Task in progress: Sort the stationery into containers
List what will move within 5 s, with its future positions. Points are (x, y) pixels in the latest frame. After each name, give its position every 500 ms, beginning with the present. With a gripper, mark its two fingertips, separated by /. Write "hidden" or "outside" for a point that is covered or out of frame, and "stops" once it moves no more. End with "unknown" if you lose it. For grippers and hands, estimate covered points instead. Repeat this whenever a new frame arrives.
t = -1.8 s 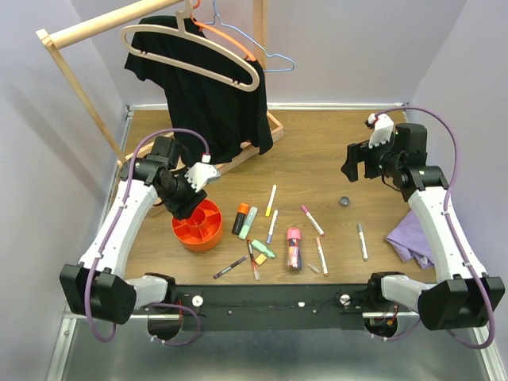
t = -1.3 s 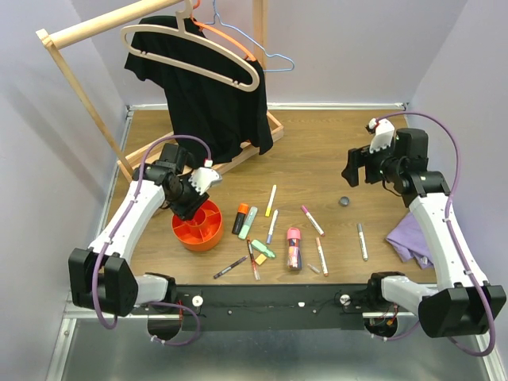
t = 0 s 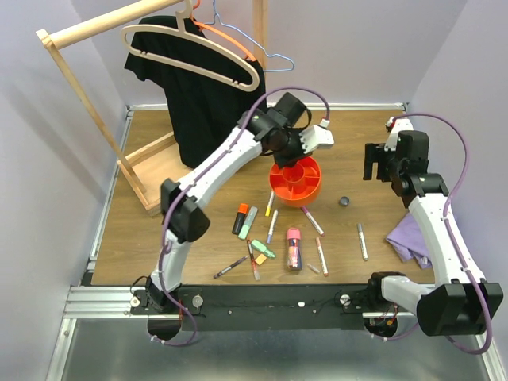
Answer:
orange round compartment organizer: (295, 180) (305, 174) (313, 169) stops
black highlighter with orange cap: (240, 219) (240, 219) (240, 219) (240, 219) (240, 219) (240, 219) (240, 219) (238, 219) (236, 218) (257, 194) (284, 163)
robot's left gripper: (291, 165)/(291, 165) (303, 163)/(303, 163) (305, 143)/(310, 156) (232, 180)/(244, 191) (219, 201)/(232, 208) (235, 205)/(247, 212) (239, 207)/(250, 212) (235, 209)/(245, 214) (236, 210)/(244, 214) (237, 210)/(243, 213) (286, 152)/(290, 158)
robot's right gripper: (367, 168)/(395, 167) (361, 173)/(389, 172) (355, 180)/(382, 179) (355, 182)/(381, 182) (355, 182)/(381, 182) (354, 185)/(380, 185) (354, 188)/(380, 188) stops

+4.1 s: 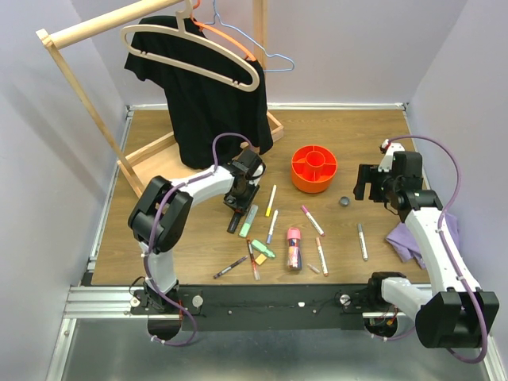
black highlighter with orange cap: (236, 218) (263, 188) (289, 158) (308, 137) (307, 142) (304, 150) (301, 159) stops
robot's left gripper: (236, 210)/(244, 214) (242, 202)/(248, 205) (297, 143)/(301, 148) (314, 125)/(317, 131) (309, 130)/(313, 135) (305, 137)/(309, 141) (299, 129)/(308, 138) (213, 145)/(235, 162) (159, 183)/(186, 188) (146, 190)/(175, 191) (147, 190)/(175, 191)
robot's right gripper: (356, 190)/(382, 191) (356, 190)/(382, 190) (356, 188)/(382, 189) (357, 187)/(383, 187) (357, 187)/(383, 188) (356, 188)/(382, 188) (356, 188)/(381, 187) (313, 184)/(326, 162) (261, 207)/(252, 191) (256, 222)/(241, 210) (251, 227)/(237, 218)

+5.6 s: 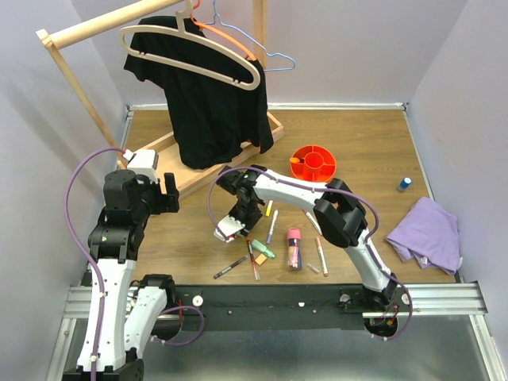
grey highlighter with mint cap: hidden (246, 229) (257, 189) (277, 156) (290, 145) (297, 144) (298, 148) hidden (304, 158) stops
robot's left gripper: (149, 190)/(177, 191) (153, 190)/(180, 191) (167, 182)/(193, 189) (190, 170)/(211, 184) (195, 169)/(216, 182) (197, 168)/(217, 181) (196, 163)/(216, 177) (196, 161)/(217, 176) (203, 183)/(225, 195) (204, 192)/(224, 205) (208, 199)/(227, 211)
robot's right gripper: (249, 228)/(240, 223) (244, 232)/(241, 230) (245, 186)/(245, 182) (271, 153)/(273, 150) (289, 138)/(292, 135) (293, 139)/(296, 136) (293, 147)/(297, 143) (296, 145)/(303, 138) (307, 166)/(315, 159) (305, 204)/(311, 196) (314, 213)/(320, 209)

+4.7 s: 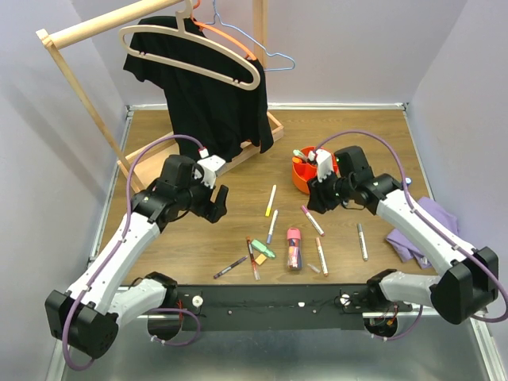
white marker with pink cap: (313, 221) (313, 221) (313, 221) (313, 221) (307, 213) (301, 149) (315, 135) (321, 141) (320, 151) stops
robot's left gripper: (207, 198)/(226, 211) (209, 199)/(228, 211) (208, 197)/(228, 209) (208, 196)/(228, 207) (206, 194)/(226, 205) (209, 191)/(229, 202) (214, 179)/(233, 190) (218, 172)/(237, 184) (223, 170)/(242, 182) (211, 172)/(232, 185) (192, 173)/(215, 181)
robot's right gripper: (308, 207)/(315, 200) (313, 213)/(318, 208) (304, 209)/(310, 204) (303, 212)/(308, 208) (299, 210)/(299, 210) (292, 129)/(292, 129) (313, 118)/(313, 118) (317, 132)/(317, 132) (317, 134)/(328, 130) (323, 180)/(331, 179) (305, 224)/(314, 222)

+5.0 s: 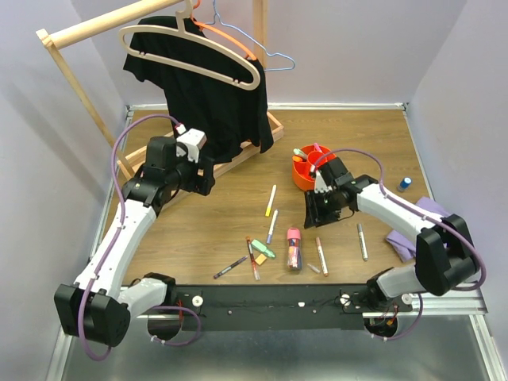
white marker with peach cap: (321, 256) (321, 256) (311, 217) (301, 178) (300, 141) (329, 125) (328, 138) (325, 148) stops
robot's left gripper: (191, 172)/(214, 181) (182, 168)/(207, 177) (181, 168)/(205, 176) (183, 169)/(208, 177) (196, 156)/(218, 163) (196, 145)/(218, 151) (196, 146)/(218, 152) (197, 145)/(218, 151) (198, 144)/(220, 152) (199, 149)/(222, 155) (200, 150)/(222, 157)
robot's right gripper: (306, 225)/(316, 224) (313, 238)/(323, 237) (315, 244)/(325, 243) (302, 219)/(302, 219) (304, 117)/(304, 117) (330, 112)/(330, 112) (327, 127)/(327, 127) (322, 140)/(333, 138) (343, 169)/(359, 165) (351, 206)/(366, 204) (354, 234)/(366, 231)

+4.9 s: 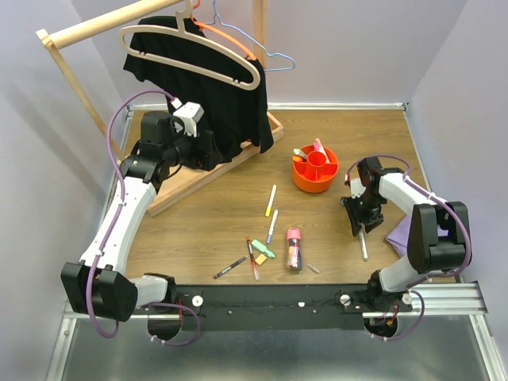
white marker with grey cap: (363, 242) (363, 242) (364, 243) (353, 190) (340, 138) (330, 137) (325, 145) hidden hidden (319, 152) (319, 152)
robot's left gripper: (200, 150)/(222, 157) (200, 150)/(222, 156) (202, 152)/(223, 157) (201, 153)/(223, 159) (199, 157)/(221, 164) (199, 155)/(221, 161) (200, 157)/(221, 163) (200, 157)/(222, 164) (198, 158)/(221, 167) (183, 162)/(207, 170) (161, 165)/(187, 169)
robot's right gripper: (354, 234)/(366, 231) (354, 237)/(365, 234) (362, 237)/(362, 237) (356, 178)/(356, 178) (341, 131)/(341, 131) (329, 131)/(329, 131) (324, 142)/(326, 141) (328, 142)/(339, 139) (317, 161)/(328, 157) (275, 212)/(270, 202) (283, 231)/(273, 225)

